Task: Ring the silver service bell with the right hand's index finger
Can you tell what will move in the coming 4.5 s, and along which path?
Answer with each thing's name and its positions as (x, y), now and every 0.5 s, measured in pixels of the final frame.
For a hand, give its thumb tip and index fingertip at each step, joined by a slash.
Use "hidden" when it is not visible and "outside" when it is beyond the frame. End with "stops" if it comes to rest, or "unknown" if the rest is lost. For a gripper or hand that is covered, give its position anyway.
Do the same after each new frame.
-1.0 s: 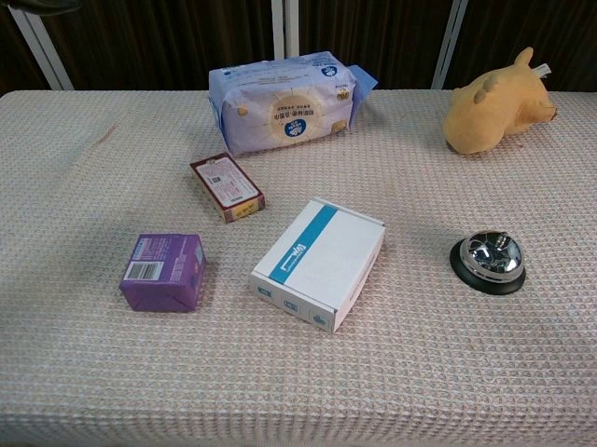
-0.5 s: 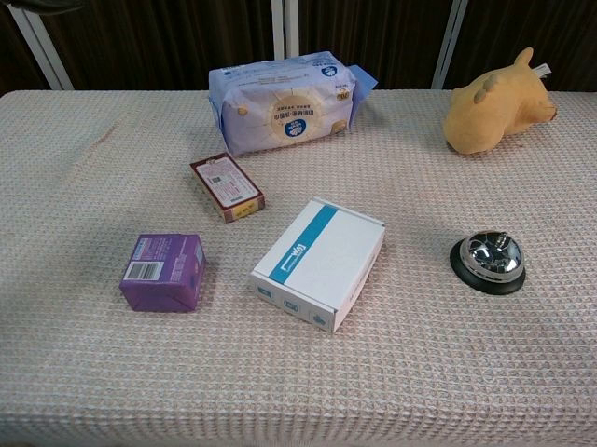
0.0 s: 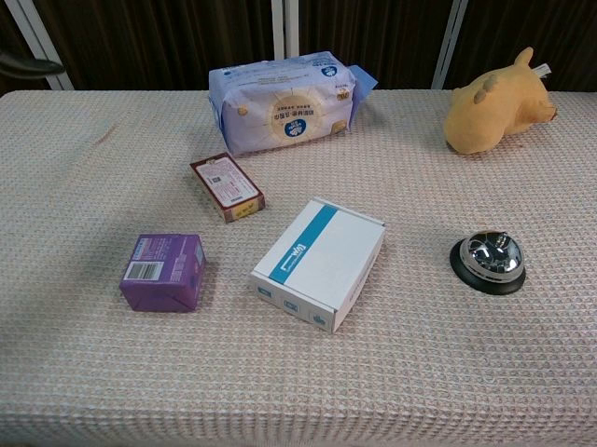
right robot hand: outside (595, 270)/(589, 220) (593, 278)/(536, 229) (579, 277)/(504, 228) (570, 270)/(497, 219) (571, 274)/(498, 223) (576, 288)/(502, 233) (580, 259)/(506, 207) (584, 270)/(510, 220) outside

